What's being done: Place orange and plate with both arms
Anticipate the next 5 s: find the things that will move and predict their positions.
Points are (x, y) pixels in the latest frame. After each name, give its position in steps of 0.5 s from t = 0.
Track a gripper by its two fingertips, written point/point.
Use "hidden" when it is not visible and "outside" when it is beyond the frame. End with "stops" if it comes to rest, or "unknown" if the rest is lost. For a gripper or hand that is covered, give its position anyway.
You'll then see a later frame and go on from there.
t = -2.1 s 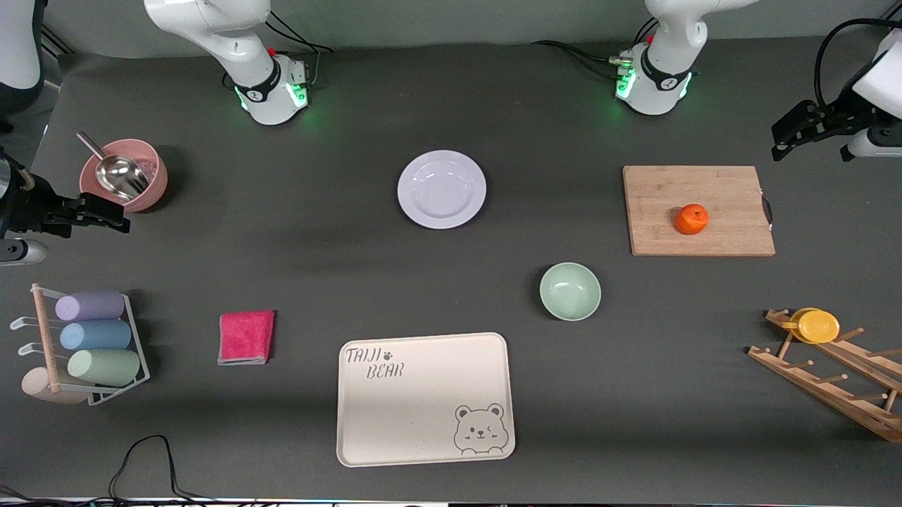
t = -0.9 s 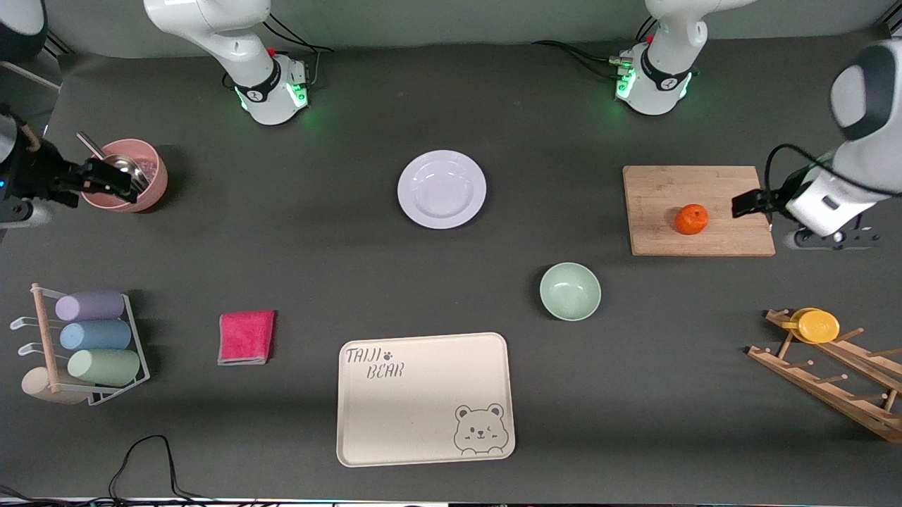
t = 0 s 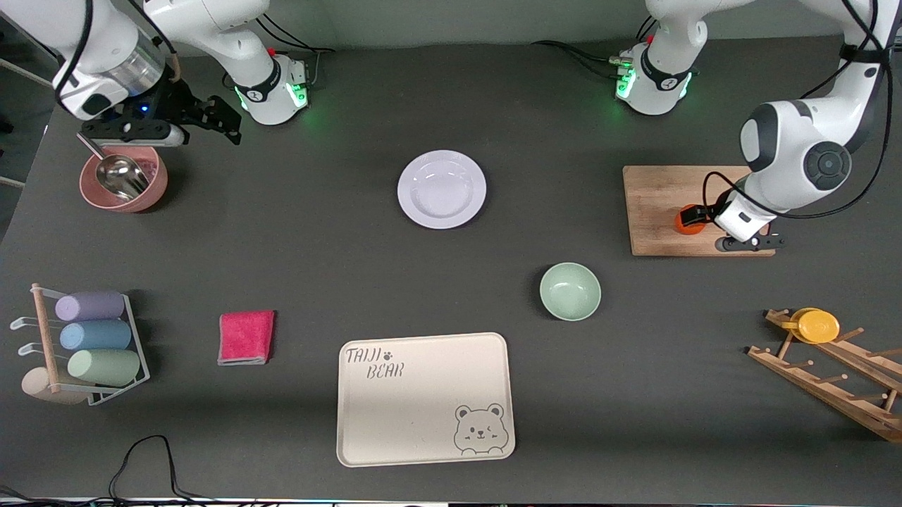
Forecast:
orange: (691, 218) (691, 218) (689, 218) (674, 209) (603, 178) (545, 155) hidden hidden hidden hidden hidden
robot's left gripper: (686, 223)/(724, 221) (671, 227)/(706, 225) (674, 227)/(699, 225) (671, 224)/(697, 223) (587, 181)/(617, 178) (487, 159)/(515, 152) (444, 176)/(470, 168) (440, 190)/(465, 185) (429, 195)/(453, 190) (431, 199)/(456, 193) (448, 207)/(485, 198)
robot's right gripper: (189, 141)/(237, 142) (214, 131)/(258, 128) (246, 147)/(277, 136) (295, 162)/(310, 148) (319, 180)/(325, 165) (331, 190)/(335, 175) (335, 190)/(339, 175) (338, 189)/(342, 178) stops

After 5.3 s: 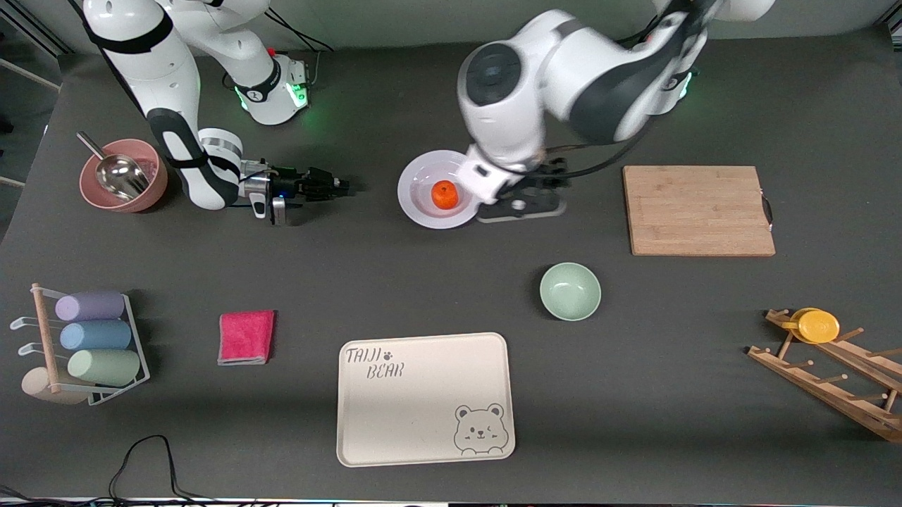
orange: (444, 194) (444, 194) (444, 194) (444, 194) (446, 199) (443, 198) (442, 221) (429, 310) (442, 356) (447, 383) (445, 388)
pale lavender plate: (441, 189) (441, 189) (441, 189) (442, 189) (445, 192) (442, 192) (439, 214) (426, 301) (440, 348) (444, 375) (442, 380)
robot's left gripper: (498, 200)/(546, 193) (693, 213)/(758, 209) (791, 212)/(851, 205) (775, 198)/(833, 191) (774, 196)/(832, 190) (774, 196)/(833, 190) (775, 193)/(833, 188) (773, 190)/(831, 186) (783, 189)/(841, 184) (798, 185)/(856, 178) (805, 184)/(862, 176)
robot's right gripper: (347, 191)/(348, 185) (376, 190)/(377, 184) (397, 193)/(399, 187) (409, 194)/(411, 188) (411, 193)/(411, 192) (409, 195)/(409, 194) (401, 214)/(401, 213) (385, 304)/(385, 303) (402, 361)/(403, 361) (402, 377)/(402, 377) (403, 380)/(403, 380)

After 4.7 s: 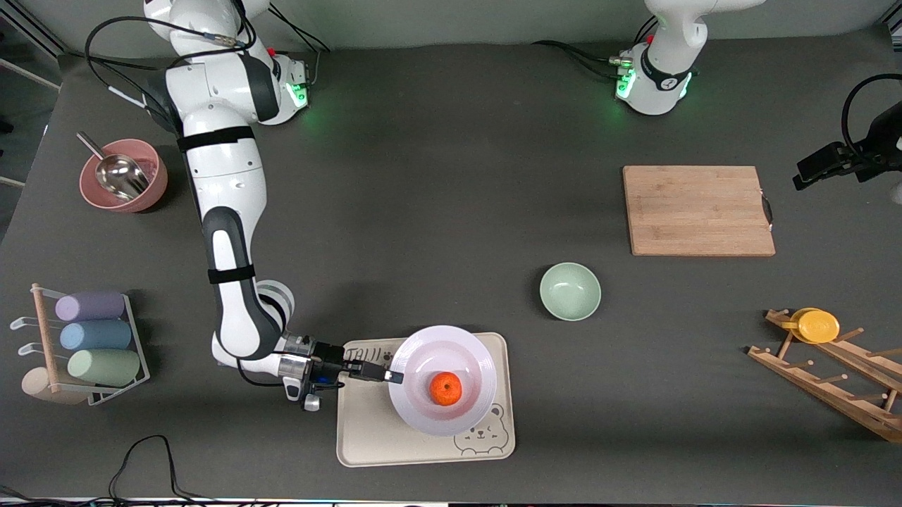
robot's right gripper: (403, 379)/(403, 379) (403, 380)/(403, 380) (403, 379)/(403, 379) (402, 380)/(404, 378) (399, 381)/(403, 378) (388, 381)/(395, 377) (335, 370)/(347, 364) (218, 324)/(241, 312) (119, 247)/(161, 234) (93, 217)/(142, 207) (90, 214)/(141, 208)

